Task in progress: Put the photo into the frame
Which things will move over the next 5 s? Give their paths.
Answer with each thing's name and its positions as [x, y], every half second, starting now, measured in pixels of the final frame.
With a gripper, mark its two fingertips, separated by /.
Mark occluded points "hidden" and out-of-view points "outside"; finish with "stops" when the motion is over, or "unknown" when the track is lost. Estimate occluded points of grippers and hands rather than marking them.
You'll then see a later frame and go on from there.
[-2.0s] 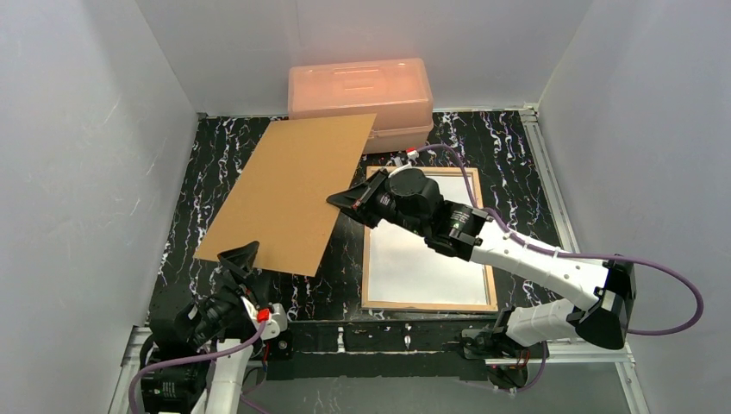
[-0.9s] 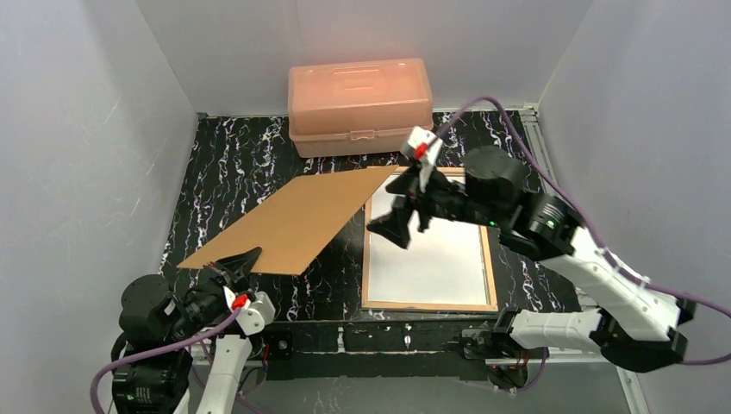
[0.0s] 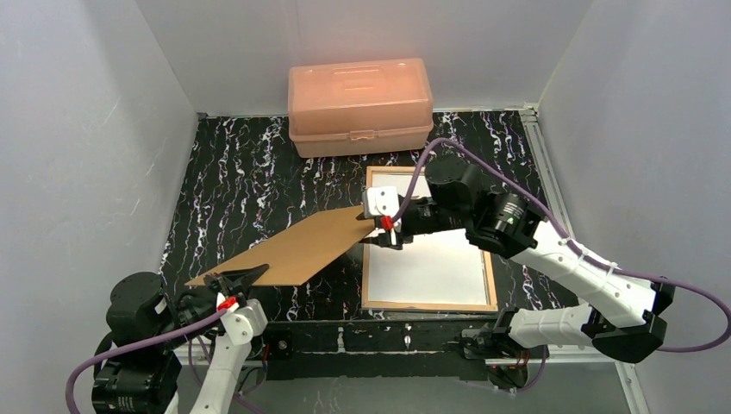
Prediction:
brown backing board: [297, 246] [288, 244] [315, 209] [376, 167] [397, 187] [412, 210] [421, 217] stops
robot's left gripper: [269, 263]/[270, 265] [259, 234]/[272, 260] [191, 163]/[244, 194] [217, 165]/[260, 191] [245, 202]/[278, 229] [258, 213]/[286, 240] [264, 219]/[287, 246] stops
robot's right gripper: [357, 241]/[355, 221] [350, 237]/[350, 237] [348, 217]/[348, 217] [386, 161]/[386, 161] [426, 173]/[426, 173] [442, 193]/[442, 193] [448, 199]/[448, 199] [450, 200]/[450, 200] [451, 201]/[451, 201] [449, 198]/[449, 198] [447, 193]/[447, 193]

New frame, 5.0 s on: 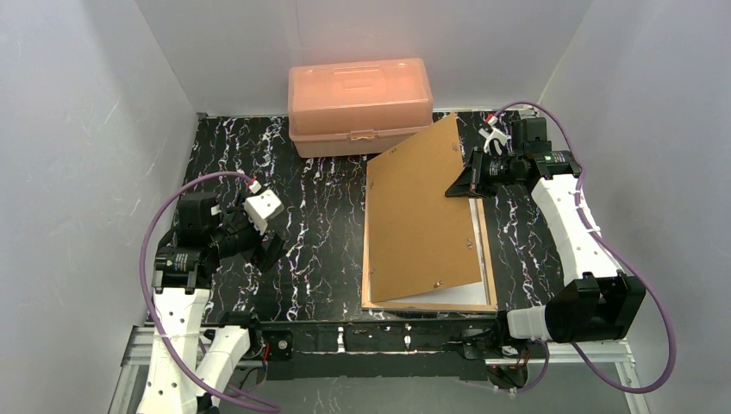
brown backing board: [421, 215] [413, 206] [384, 178] [378, 169] [369, 175] [367, 178] [367, 180] [370, 186] [380, 199] [425, 216] [428, 215]
robot's left gripper: [267, 223]/[288, 248] [269, 221]/[290, 245] [267, 204]/[288, 223] [278, 212]/[297, 233] [277, 203]/[296, 223] [272, 204]/[292, 223] [274, 209]/[293, 228] [279, 216]/[297, 236] [277, 222]/[298, 245] [277, 227]/[297, 250] [278, 230]/[297, 253]
robot's right gripper: [447, 193]/[447, 193] [441, 188]/[441, 188] [432, 164]/[432, 164] [429, 160]/[429, 160] [418, 163]/[418, 163] [412, 161]/[412, 161] [411, 162]/[411, 162] [407, 166]/[407, 166] [415, 178]/[415, 178] [457, 194]/[457, 194] [455, 190]/[455, 190]

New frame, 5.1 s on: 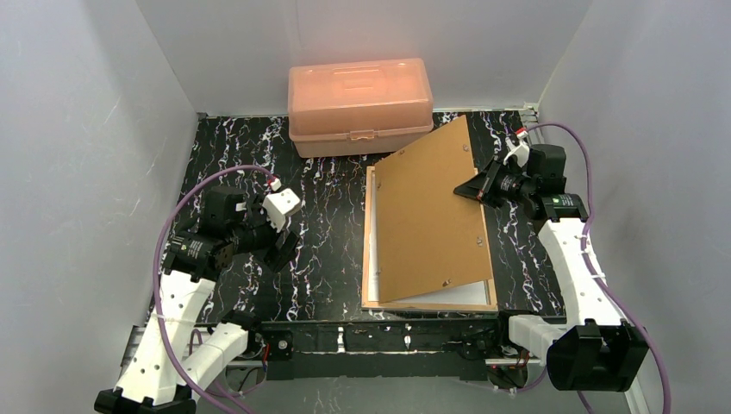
brown backing board: [429, 215] [427, 217] [426, 220] [424, 222] [421, 224] [419, 225] [419, 227] [416, 229] [412, 232] [408, 232] [407, 238]
wooden picture frame: [427, 238] [427, 238] [427, 238] [425, 238] [422, 239] [420, 239] [418, 240] [415, 241] [412, 242] stops
robot's left gripper: [278, 231]/[297, 253] [278, 233]/[297, 255] [278, 233]/[297, 254] [279, 233]/[298, 254] [280, 233]/[298, 254] [282, 231]/[300, 252] [292, 232]/[308, 250] [305, 235]/[319, 252] [318, 235]/[331, 251] [318, 234]/[332, 251] [316, 240]/[329, 256]
robot's right gripper: [456, 189]/[456, 189] [455, 193]/[455, 193] [456, 197]/[456, 197] [454, 200]/[454, 200] [451, 202]/[451, 202] [450, 207]/[450, 207] [447, 207]/[447, 207] [445, 204]/[445, 204] [440, 210]/[442, 212] [424, 214]/[447, 218] [430, 228]/[459, 230]

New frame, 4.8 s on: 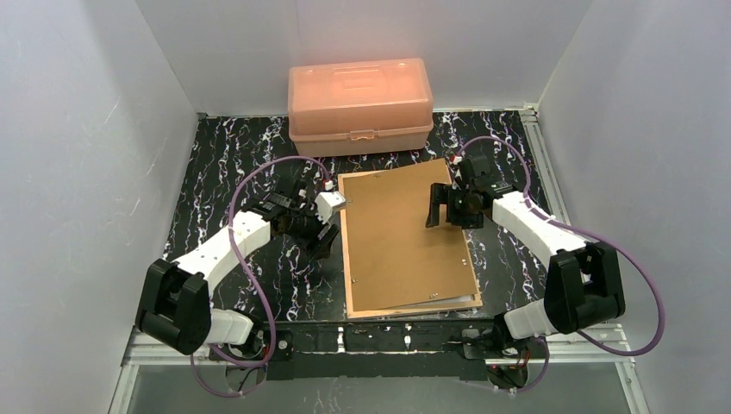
robot's left gripper: [316, 239]/[329, 255] [316, 239]/[328, 255] [318, 242]/[331, 257] [328, 252]/[337, 259] [335, 251]/[342, 255] [338, 245]/[345, 249] [340, 247]/[344, 249] [341, 247]/[344, 249] [340, 248]/[343, 250] [329, 209]/[335, 211] [333, 204]/[341, 203]
robot's right gripper: [427, 225]/[456, 227] [427, 231]/[456, 231] [398, 228]/[412, 228] [371, 261]/[384, 265] [354, 270]/[364, 276] [350, 278]/[360, 285] [345, 277]/[356, 284] [343, 275]/[353, 281] [340, 271]/[350, 275] [361, 204]/[371, 211] [348, 192]/[360, 199]

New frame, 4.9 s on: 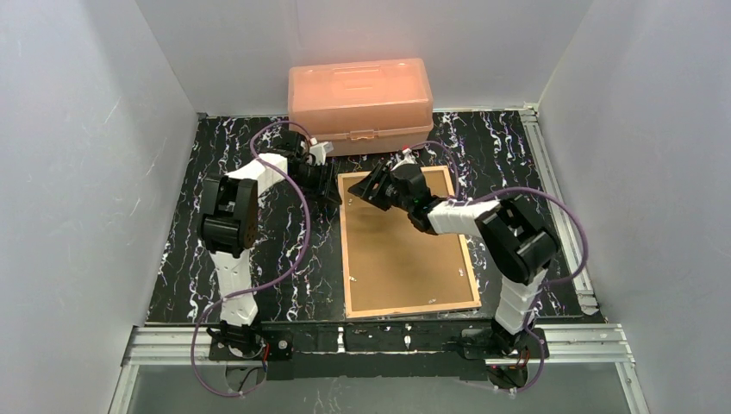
robot's right gripper: [350, 189]/[361, 196] [345, 199]/[356, 207] [344, 197]/[354, 204] [342, 196]/[353, 202] [340, 196]/[351, 203] [338, 195]/[347, 202] [346, 193]/[356, 200] [346, 194]/[355, 201] [342, 194]/[351, 201] [336, 194]/[346, 201] [343, 180]/[352, 186]

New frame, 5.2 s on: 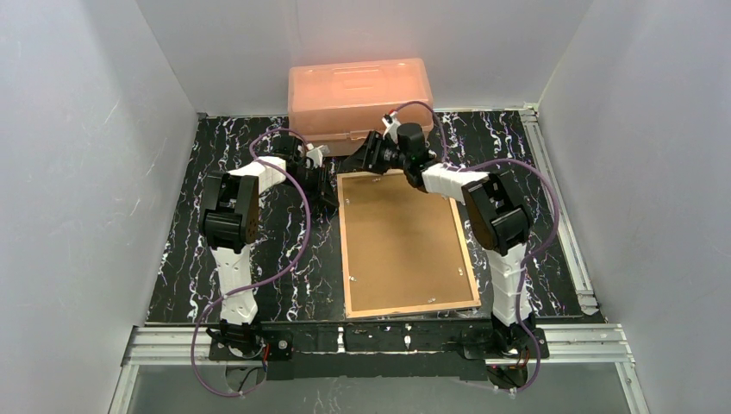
robot's right gripper: [344, 163]/[354, 167] [347, 194]/[357, 194] [342, 199]/[352, 197] [339, 202]/[348, 200] [339, 202]/[347, 200] [335, 205]/[343, 203] [336, 204]/[346, 201] [344, 208]/[354, 210] [337, 205]/[349, 209] stops

